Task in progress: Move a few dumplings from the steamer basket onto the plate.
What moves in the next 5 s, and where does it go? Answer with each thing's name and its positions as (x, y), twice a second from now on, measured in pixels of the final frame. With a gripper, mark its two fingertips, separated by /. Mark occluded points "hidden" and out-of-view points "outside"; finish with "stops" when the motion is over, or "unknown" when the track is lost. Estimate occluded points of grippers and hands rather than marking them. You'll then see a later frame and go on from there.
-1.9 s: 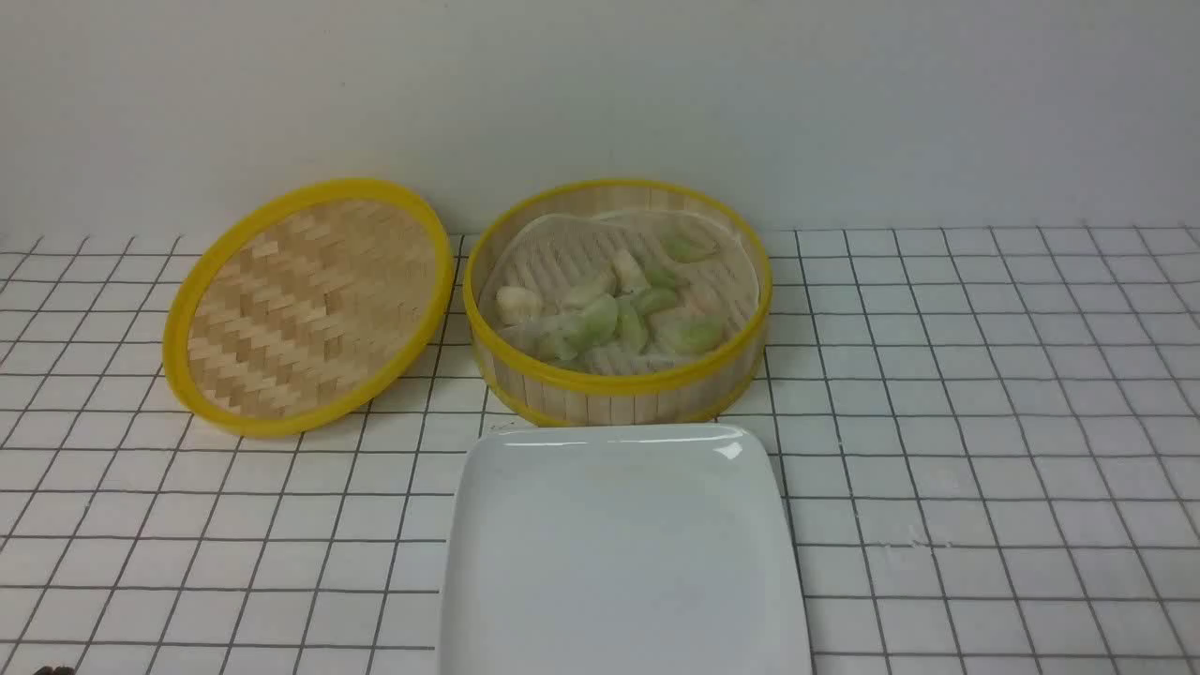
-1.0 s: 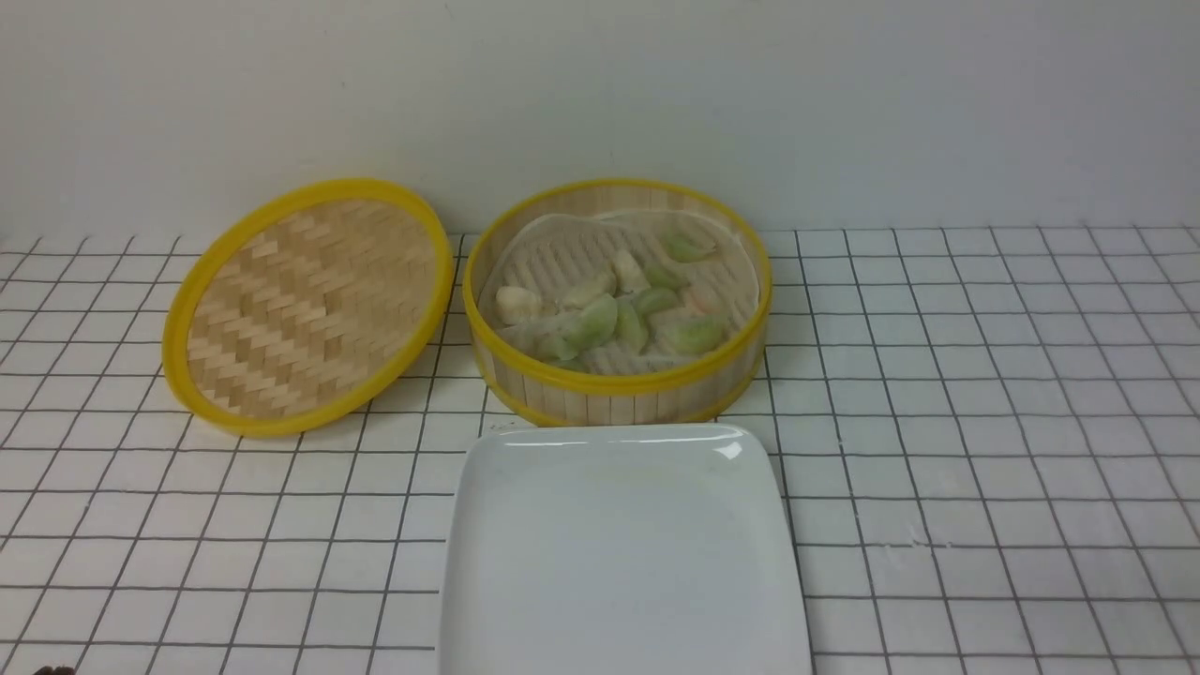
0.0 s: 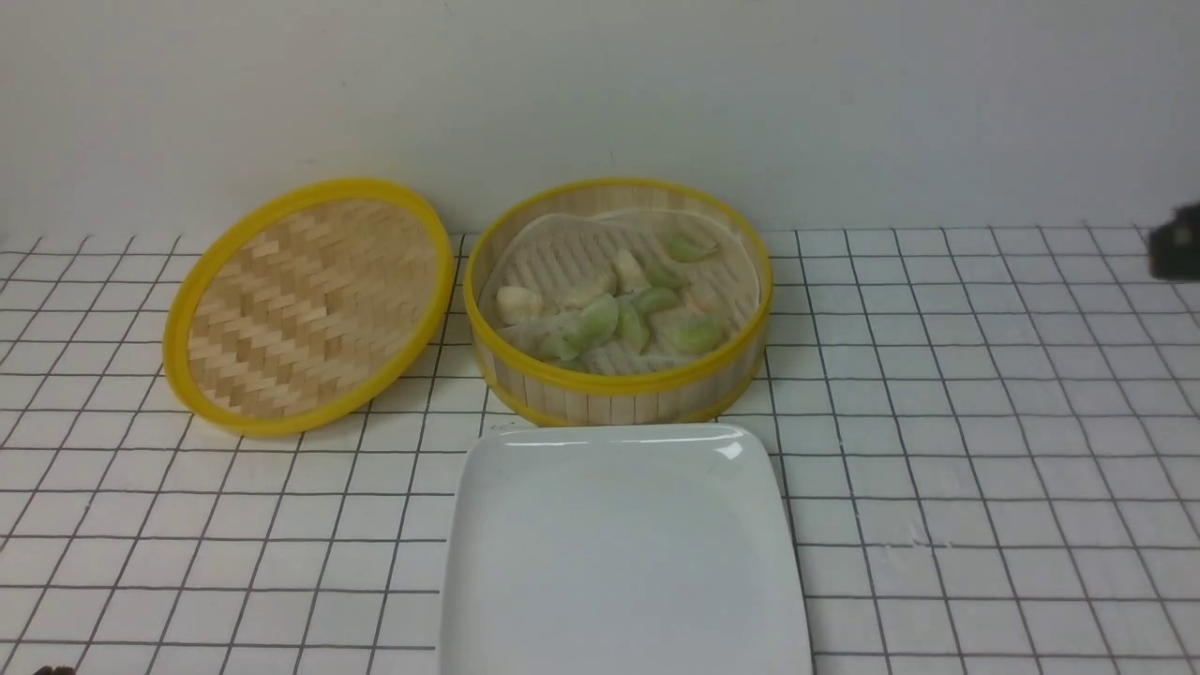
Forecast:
pink dumpling: (699, 302) (699, 302) (699, 302) (699, 302) hidden hidden hidden (681, 542) stops
plump green dumpling: (690, 336) (690, 336) (690, 336) (690, 336) hidden hidden hidden (693, 320) (700, 280) (713, 410) (713, 504)
robot's right gripper: (1176, 259)/(1176, 259) (802, 173)/(803, 172) (679, 245)/(700, 238) (687, 304)/(722, 289) (677, 224)/(702, 218) (655, 527)/(686, 507) (631, 301)/(691, 274) (673, 339)/(722, 314) (661, 245)/(710, 224) (713, 509)/(766, 483) (654, 415)/(726, 385)

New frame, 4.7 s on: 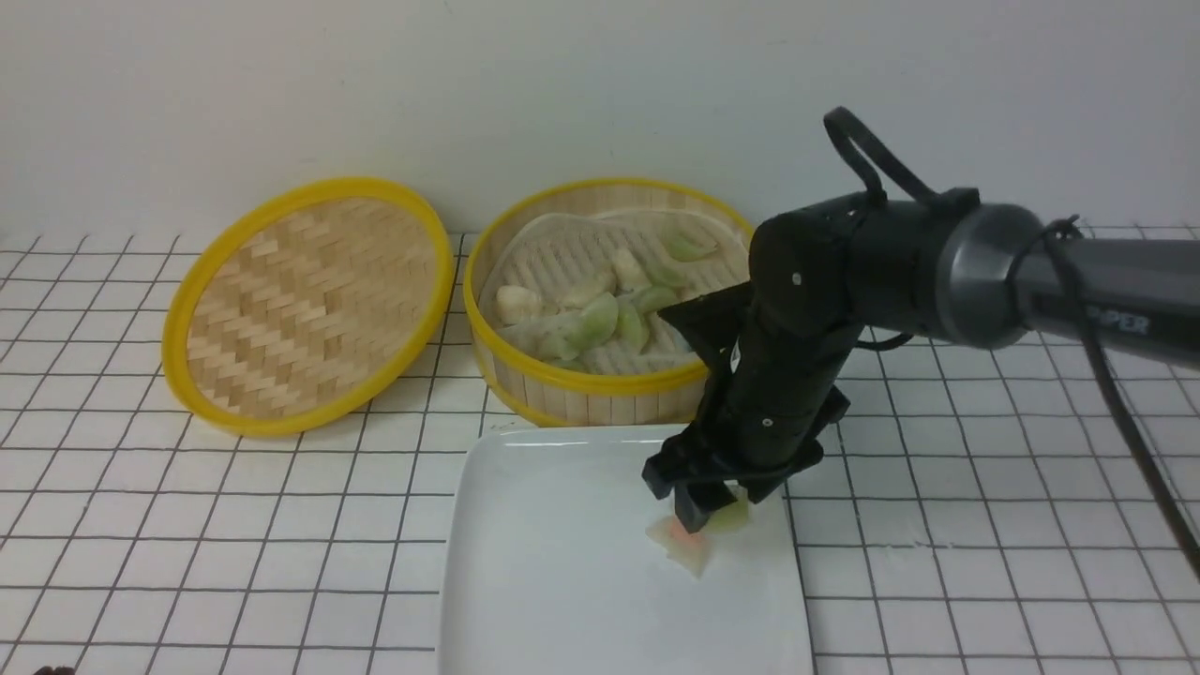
plump green dumpling: (720, 506) (709, 502) (698, 498) stops
slim green dumpling: (658, 272) hidden hidden hidden (675, 236) (659, 377) (643, 517) (639, 546) stops
robot's right gripper: (695, 515)/(746, 492) (643, 278)/(716, 254) (640, 288)/(692, 266) (672, 273)/(683, 267) (697, 234)/(710, 230) (670, 500)/(693, 491) (652, 468)/(694, 447) (1088, 176)/(1088, 176) outside outside outside

